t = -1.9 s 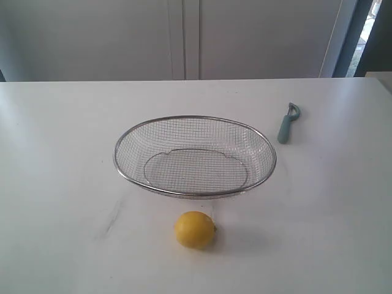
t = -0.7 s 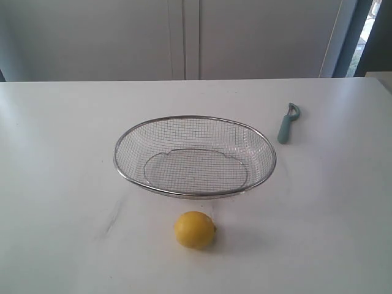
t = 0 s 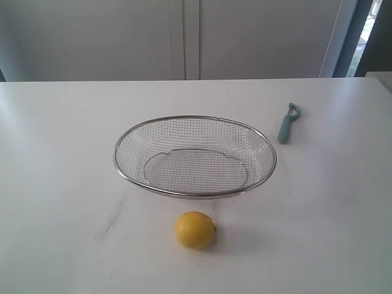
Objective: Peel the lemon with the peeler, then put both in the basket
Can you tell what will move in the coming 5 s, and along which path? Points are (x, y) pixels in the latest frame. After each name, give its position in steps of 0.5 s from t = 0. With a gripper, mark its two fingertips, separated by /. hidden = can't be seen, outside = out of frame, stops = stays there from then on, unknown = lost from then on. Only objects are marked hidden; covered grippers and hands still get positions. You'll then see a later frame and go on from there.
robot's right gripper: outside outside outside outside outside (383, 118)/(383, 118) (356, 110)/(356, 110) (326, 111)/(326, 111) (314, 112)/(314, 112) (308, 125)/(310, 125) (289, 118)/(304, 124)

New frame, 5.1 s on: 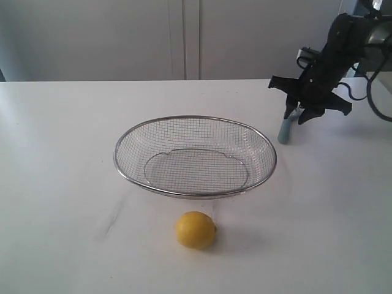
teal-handled peeler: (288, 123) (288, 123) (288, 123) (295, 118) (305, 117) (315, 117) (323, 117) (326, 115) (326, 115) (331, 135) (335, 163)
robot's right gripper: (288, 118)/(302, 123) (288, 110)/(302, 116) (285, 128)/(296, 132) (289, 129)/(300, 132) (298, 122)/(311, 125) (311, 124)/(326, 127) (318, 121)/(334, 124) (318, 121)/(334, 124) (317, 119)/(333, 121) (322, 130)/(338, 131) (333, 151)/(350, 152)

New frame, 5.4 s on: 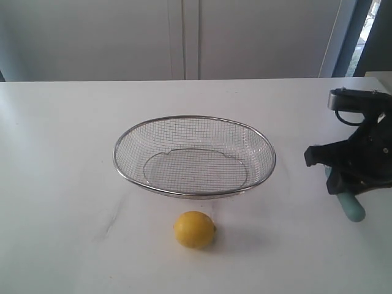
teal-handled peeler: (339, 186) (355, 208) (357, 208) (356, 206) stops
robot's right gripper: (327, 189)/(344, 191) (339, 215)/(358, 217) (342, 216)/(360, 218) (342, 214)/(360, 216) stops

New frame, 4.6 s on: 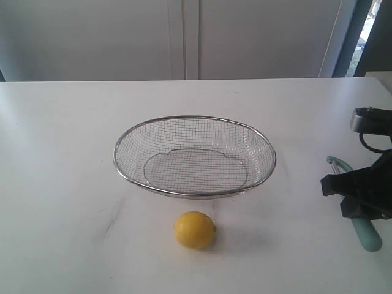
robot's left gripper: outside outside outside outside (45, 214)/(46, 217) (98, 208)/(100, 210) (152, 204)/(153, 206) (185, 198)/(185, 201) (199, 222)/(199, 226) (201, 208)/(202, 246) (200, 203)/(199, 254)

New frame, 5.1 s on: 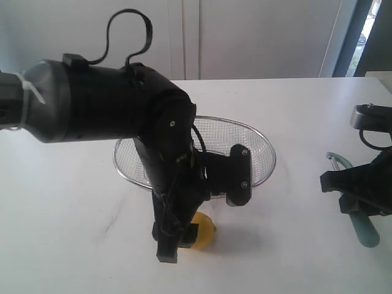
yellow lemon: (195, 230) (195, 230) (195, 231) (195, 234) (193, 238) (190, 240) (187, 242) (192, 221) (199, 189) (195, 159) (186, 127)
robot's left gripper: (200, 207)/(198, 258) (205, 206)/(202, 260) (205, 215)/(202, 268) (206, 220)/(203, 271) (203, 228)/(200, 271) (196, 233)/(193, 278) (194, 235)/(193, 280) (199, 208)/(202, 257) (213, 176)/(225, 225) (196, 149)/(218, 184) (196, 106)/(215, 133)

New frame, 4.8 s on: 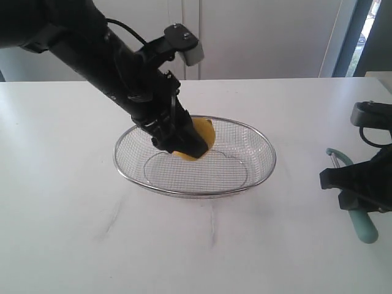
yellow lemon: (194, 139) (170, 102) (167, 106) (166, 116) (165, 127) stops
teal-handled peeler: (353, 196) (352, 191) (347, 174) (342, 155) (336, 136) (301, 131) (270, 128) (228, 147) (207, 163) (204, 165) (208, 143)
robot's left gripper: (195, 124)/(215, 153) (174, 79)/(187, 99) (160, 119)/(174, 138) stops
robot's right gripper: (338, 205)/(356, 207) (337, 198)/(355, 200) (337, 205)/(355, 207) (333, 168)/(351, 169) (325, 144)/(342, 144) (290, 140)/(305, 141) (260, 138)/(273, 139) (219, 156)/(232, 157) (197, 172)/(209, 176) (191, 175)/(203, 180) (193, 156)/(204, 162)

